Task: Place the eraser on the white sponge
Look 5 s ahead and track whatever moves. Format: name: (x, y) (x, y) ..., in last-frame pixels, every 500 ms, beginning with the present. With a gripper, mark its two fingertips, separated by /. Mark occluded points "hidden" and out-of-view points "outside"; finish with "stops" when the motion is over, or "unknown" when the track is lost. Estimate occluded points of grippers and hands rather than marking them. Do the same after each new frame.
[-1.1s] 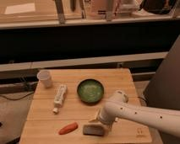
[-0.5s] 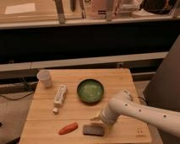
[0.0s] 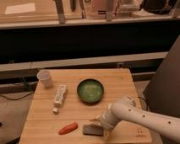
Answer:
dark gray rectangular eraser: (94, 130) (94, 130) (94, 130) (94, 130) (94, 130) (93, 130) (94, 130) (97, 129) (100, 129) (105, 128) (107, 123)
robot's right gripper: (105, 139)/(91, 121) (102, 141)/(90, 121) (99, 142)/(89, 120) (96, 142)/(89, 120) (96, 142)/(90, 119) (94, 136)/(91, 124) (93, 130)/(93, 129) (96, 129)/(96, 128) (100, 130)/(100, 128) (104, 129)/(104, 127) (107, 124)/(107, 123)

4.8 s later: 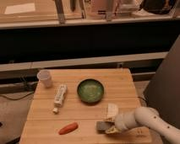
dark gray rectangular eraser: (107, 126) (107, 120) (109, 116) (111, 115) (113, 114) (114, 112) stops
robot's right gripper: (106, 127)/(106, 125) (107, 120)/(107, 119) (109, 116)/(108, 115) (111, 115)/(110, 114) (112, 114)/(112, 113) (114, 113)/(113, 112) (112, 111)/(112, 110) (113, 111)/(113, 110) (114, 117)/(112, 104) (116, 121)/(113, 101) (116, 121)/(112, 101)

